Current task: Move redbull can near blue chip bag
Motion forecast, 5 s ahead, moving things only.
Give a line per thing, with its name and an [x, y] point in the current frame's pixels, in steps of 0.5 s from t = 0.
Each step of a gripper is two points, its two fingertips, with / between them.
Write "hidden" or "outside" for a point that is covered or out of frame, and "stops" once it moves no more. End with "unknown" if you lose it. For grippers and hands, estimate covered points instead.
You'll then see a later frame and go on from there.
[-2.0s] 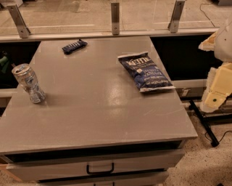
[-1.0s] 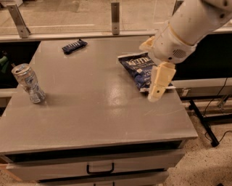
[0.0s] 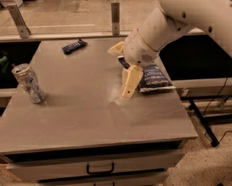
crumpled silver Red Bull can: [29, 84] [29, 84] [29, 84] [29, 84] [29, 84] [31, 82] [36, 78] [43, 69] [45, 67] [55, 55] [76, 33]
robot gripper with yellow fingers: [124, 100]/[109, 52] [99, 101]/[86, 55] [74, 100]/[63, 56] [50, 102]/[42, 58] [32, 102]/[29, 62] [25, 97]/[27, 67] [32, 83]/[35, 68] [38, 74]/[42, 60] [40, 71]/[44, 57] [50, 60]/[54, 45] [71, 39]/[75, 22]

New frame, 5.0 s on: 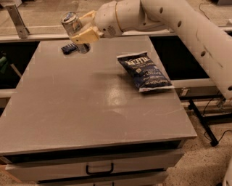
crumpled silver Red Bull can: [76, 33] [97, 19] [116, 18] [125, 23] [132, 29] [132, 36] [133, 40] [133, 41] [136, 39] stops
robot gripper with yellow fingers: [71, 39]/[75, 22] [93, 25]/[98, 8] [112, 23]/[117, 7] [120, 27]/[126, 14] [127, 33]/[133, 21] [127, 39]/[133, 29] [127, 43]/[134, 34] [127, 48]/[137, 35] [127, 58]/[148, 33] [138, 55]/[154, 20] [149, 52]/[159, 8]

